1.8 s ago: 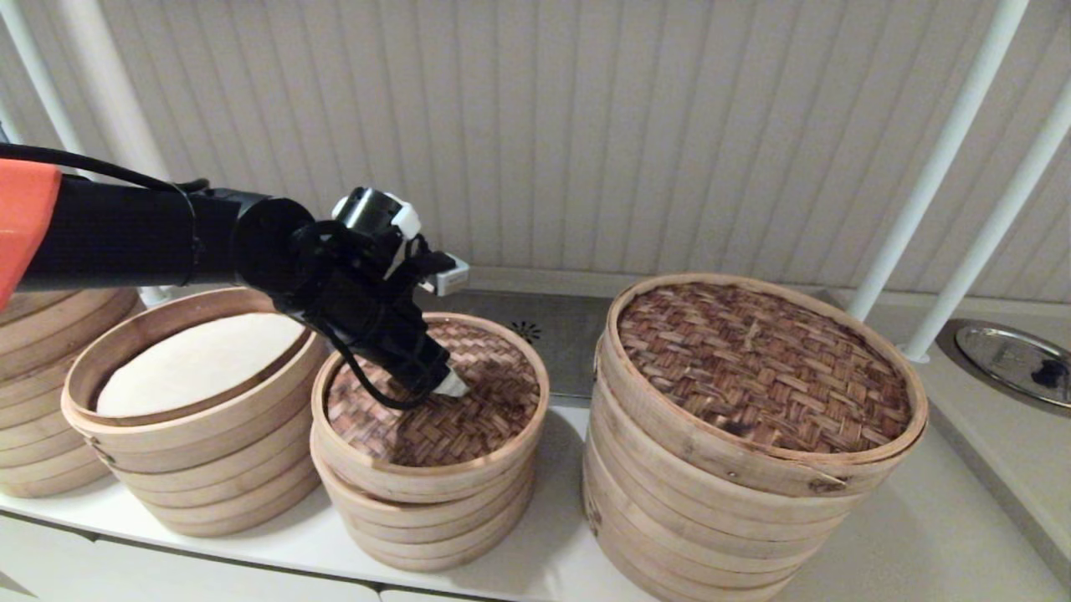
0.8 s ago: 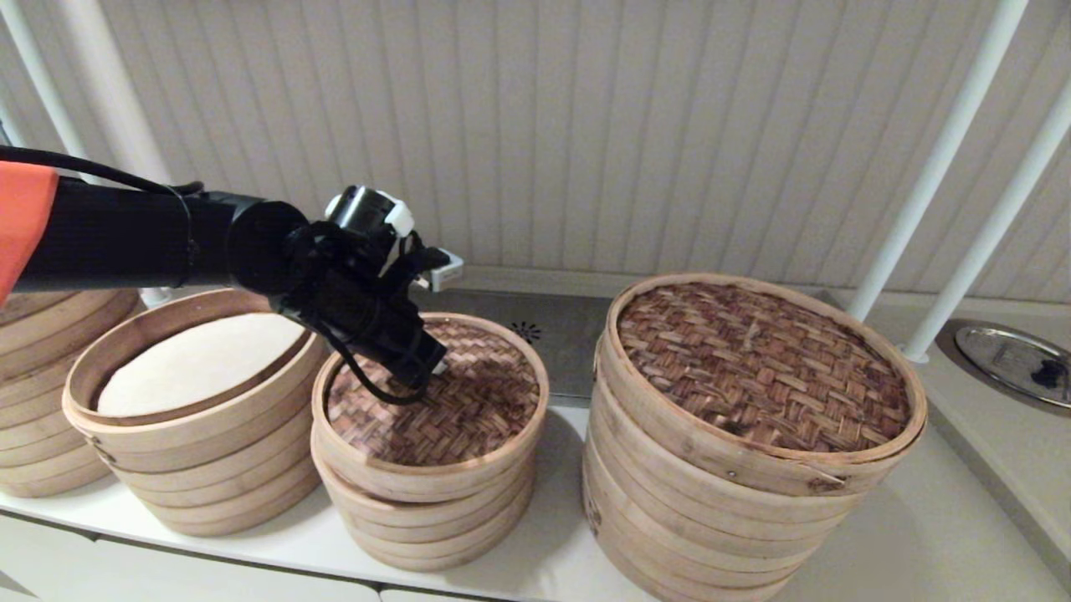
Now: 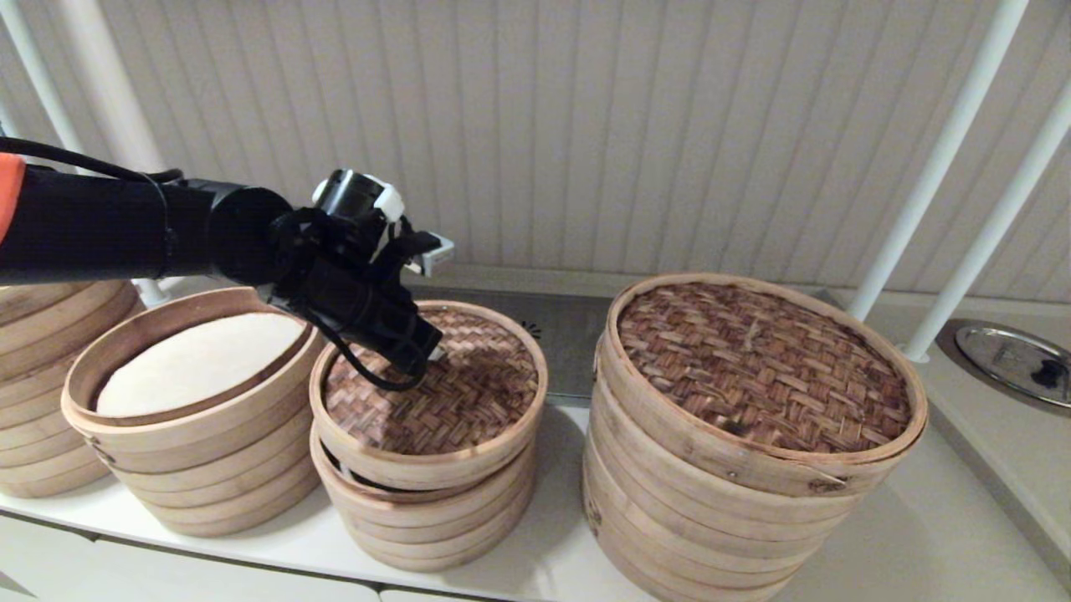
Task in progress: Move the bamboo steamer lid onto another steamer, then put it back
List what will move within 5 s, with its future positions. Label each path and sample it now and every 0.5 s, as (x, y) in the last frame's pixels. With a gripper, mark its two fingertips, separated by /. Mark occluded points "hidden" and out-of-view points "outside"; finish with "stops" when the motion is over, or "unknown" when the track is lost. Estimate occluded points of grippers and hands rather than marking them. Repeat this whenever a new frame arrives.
woven bamboo steamer lid: (428, 391) (425, 382) (415, 373) (394, 361) (356, 351) (330, 342) (306, 335) (265, 328) (231, 327) (193, 330) (171, 336)
robot's left gripper: (434, 349)/(435, 350) (432, 340)/(433, 341) (421, 331)/(423, 332) (400, 317)/(402, 319) (366, 306)/(368, 307) (339, 295)/(341, 296) (314, 292)/(316, 292) (278, 285)/(280, 286) (239, 284)/(242, 285) (201, 287)/(203, 287) (179, 292)/(182, 292)

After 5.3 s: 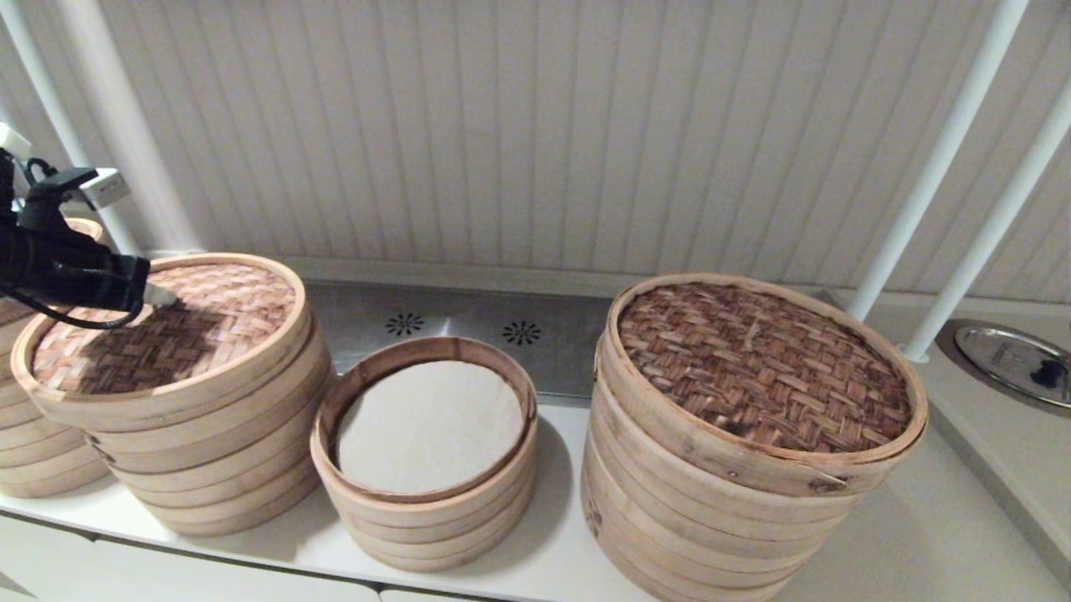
robot's left gripper: (169, 296)/(171, 296) (174, 301)/(176, 301) (179, 298)/(181, 299) (187, 312)/(189, 312) (180, 313)/(199, 315) (146, 282)/(202, 284) (100, 252)/(147, 253) (68, 380)/(69, 380) outside outside outside

